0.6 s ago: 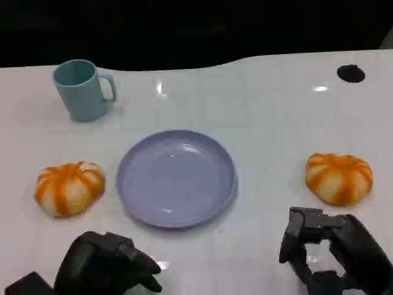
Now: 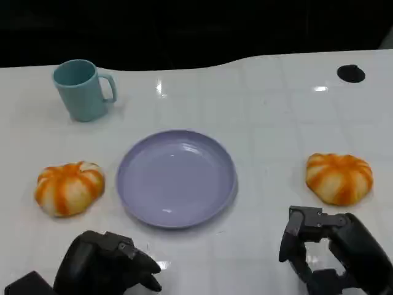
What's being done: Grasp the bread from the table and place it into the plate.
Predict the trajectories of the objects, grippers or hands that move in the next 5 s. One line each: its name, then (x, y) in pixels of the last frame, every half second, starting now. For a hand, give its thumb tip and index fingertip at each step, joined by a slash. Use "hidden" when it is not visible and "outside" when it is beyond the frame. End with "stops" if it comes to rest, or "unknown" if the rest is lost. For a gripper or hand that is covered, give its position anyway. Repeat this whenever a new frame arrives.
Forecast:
orange-striped bread roll: (339, 179) (339, 179) (339, 179) (339, 179) (339, 179) (339, 179) (339, 179) (337, 180) (335, 182) (330, 179) (305, 175)
right robot hand: (292, 259)/(281, 259) (297, 243)/(284, 226) (302, 227)/(287, 193) (308, 211)/(290, 160) (329, 209)/(306, 141) (327, 222)/(301, 157) (333, 218)/(308, 157) (332, 212)/(311, 165) (331, 207)/(314, 173) (326, 204)/(311, 173) (304, 203)/(286, 172)

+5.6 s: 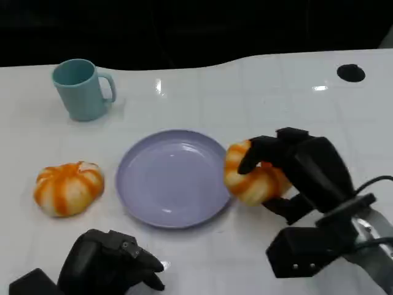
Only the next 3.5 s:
orange-striped bread roll: (258, 172) (217, 165) (195, 173) (185, 183) (176, 194) stops
right robot hand: (262, 202)/(239, 171) (221, 195)/(200, 167) (199, 198)/(173, 160) (206, 206)/(181, 161) (214, 214)/(189, 161) (254, 234)/(235, 197) (296, 256)/(282, 243) (303, 259)/(290, 245)

